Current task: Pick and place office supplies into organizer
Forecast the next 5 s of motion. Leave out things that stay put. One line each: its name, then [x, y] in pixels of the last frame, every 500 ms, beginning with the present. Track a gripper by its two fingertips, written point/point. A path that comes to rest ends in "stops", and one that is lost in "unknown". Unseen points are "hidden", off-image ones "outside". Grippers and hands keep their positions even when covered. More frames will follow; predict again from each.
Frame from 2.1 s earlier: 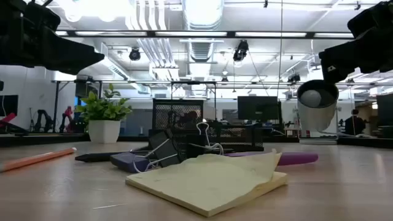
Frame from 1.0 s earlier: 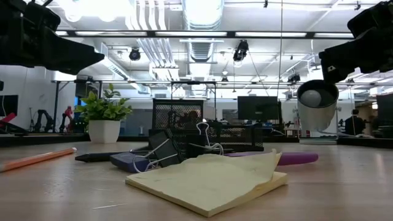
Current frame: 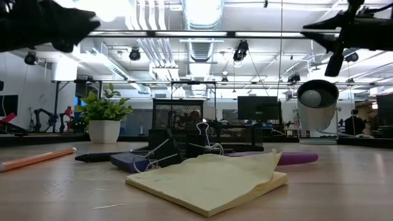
black binder clip: [199, 142] [199, 142] [199, 142] [199, 142] [199, 142] [199, 142] [194, 140] [187, 136] [179, 132] [172, 138] [171, 140]
robot's left gripper: [96, 20]/[93, 11] [86, 1]/outside outside outside [101, 35]/[94, 14] [102, 39]/[96, 20] [104, 46]/[100, 27] stops
robot's right gripper: [299, 30]/[298, 33] outside outside [250, 52]/[251, 57] [227, 108]/[225, 116] [201, 131]/[201, 135] [202, 138]/[202, 140] [179, 102]/[179, 102] [180, 119]/[180, 119] [180, 119]/[188, 121] [213, 96]/[209, 108]

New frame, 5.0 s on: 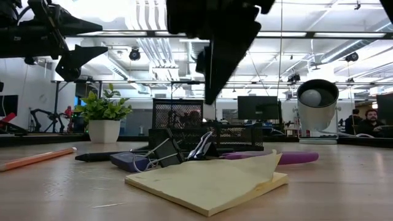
black binder clip: [204, 149] [204, 149] [201, 150] [198, 153] [195, 139] [194, 134] [196, 141] stops
black binder clip: [161, 152] [161, 152] [161, 152] [161, 152] [161, 152] [161, 152] [161, 152] [161, 152] [163, 152] [168, 140] [174, 107]
purple-handled scissors: [249, 158] [249, 158] [247, 157] [246, 157] [236, 154] [230, 153] stops
robot's right gripper: [213, 96]/[209, 108] [204, 118]/[212, 136] [189, 125]/[204, 146] [195, 143]/[197, 144] [183, 84]/[183, 84] [181, 126]/[181, 126] [178, 99]/[182, 106] [171, 119]/[172, 129] [150, 142]/[162, 147] [173, 164]/[178, 164] [182, 109]/[182, 110]

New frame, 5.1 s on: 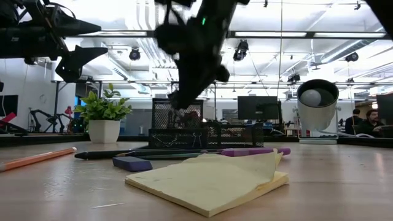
black binder clip: [176, 100] [180, 131] [179, 139] stops
blue eraser: [133, 164] [133, 164] [133, 164] [133, 164] [133, 164] [133, 164] [138, 163] [153, 126] [168, 92] [168, 113] [167, 123]
robot's left gripper: [105, 47]/[99, 28] [105, 47]/[99, 28] [105, 48]/[99, 29] [104, 52]/[96, 33] [103, 52]/[94, 32] [102, 56]/[93, 37] [102, 56]/[93, 37] [102, 56]/[94, 37] [103, 48]/[94, 29] [104, 50]/[98, 33] [104, 52]/[98, 35]
robot's right gripper: [181, 110]/[182, 110] [181, 119]/[186, 121] [166, 113]/[177, 121] [111, 135]/[139, 141] [122, 145]/[151, 144] [112, 166]/[142, 162] [128, 174]/[142, 170] [136, 165]/[142, 163] [166, 90]/[169, 89] [168, 112]/[169, 112] [190, 131]/[192, 127]

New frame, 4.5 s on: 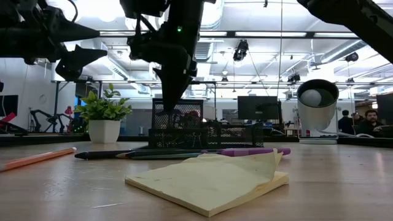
blue eraser: [168, 113] [167, 123] [167, 133] [167, 138] stops
purple-handled scissors: [230, 153] [230, 153] [230, 153] [230, 153] [230, 153] [230, 153] [233, 124] [215, 57] [184, 14] [208, 10] [212, 22]
robot's left gripper: [104, 50]/[98, 33] [104, 52]/[98, 35] [104, 51]/[98, 35] [104, 52]/[98, 35] [104, 53]/[98, 36] [105, 54]/[100, 38] [105, 54]/[101, 38] [104, 37]/[100, 19] [103, 28]/[98, 8] stops
robot's right gripper: [168, 112]/[169, 112] [190, 131]/[192, 127] [208, 107]/[205, 104] [257, 136]/[248, 135] [258, 151]/[248, 150] [259, 166]/[250, 163] [253, 151]/[249, 150] [249, 67]/[249, 69] [208, 8]/[211, 14] outside outside

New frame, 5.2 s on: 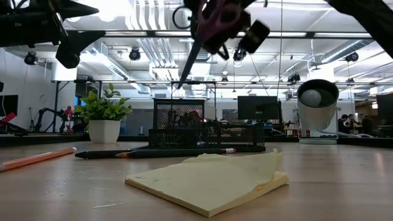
purple-handled scissors: [208, 30] [201, 62] [198, 77] [198, 77] [198, 77] [197, 80] [194, 90] [173, 99] [163, 103] stops
robot's left gripper: [103, 30]/[98, 10] [103, 30]/[98, 11] [103, 30]/[98, 10] [103, 29]/[97, 9] [102, 28]/[97, 7] [102, 28]/[97, 8] [103, 30]/[98, 10] [102, 31]/[98, 11] [103, 31]/[99, 12] [104, 34]/[100, 14] [105, 36]/[101, 17]
robot's right gripper: [215, 6]/[220, 10] [205, 40]/[210, 43] [189, 50]/[204, 57] [205, 2]/[210, 23] [238, 56]/[232, 59] [217, 72]/[219, 73] [203, 67]/[203, 67] [177, 66]/[178, 68] [222, 56]/[215, 63] [209, 113]/[201, 115] [209, 153]/[205, 151]

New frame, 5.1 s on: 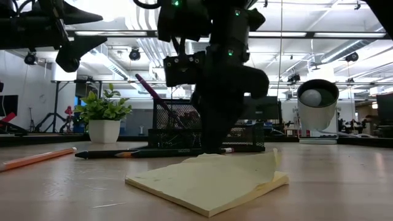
dark pen: [176, 153] [177, 153] [187, 154] [190, 154] [203, 140] [203, 75] [199, 86] [195, 97] [188, 106] [192, 112] [188, 114]
orange pencil with eraser: [175, 153] [175, 153] [191, 152] stops
robot's left gripper: [105, 36]/[101, 17] [105, 37]/[102, 19] [105, 38]/[102, 19] [105, 38]/[102, 20] [105, 37]/[101, 18] [103, 33]/[99, 14] [102, 29]/[97, 10] stops
robot's right gripper: [208, 154]/[204, 152] [199, 152]/[195, 149] [218, 156]/[214, 154] [226, 163]/[223, 160] [232, 138]/[231, 138] [221, 71]/[221, 71] [224, 81]/[224, 81] [219, 92]/[219, 92] [196, 94]/[193, 91] [190, 68]/[187, 63] [190, 64]/[195, 71]

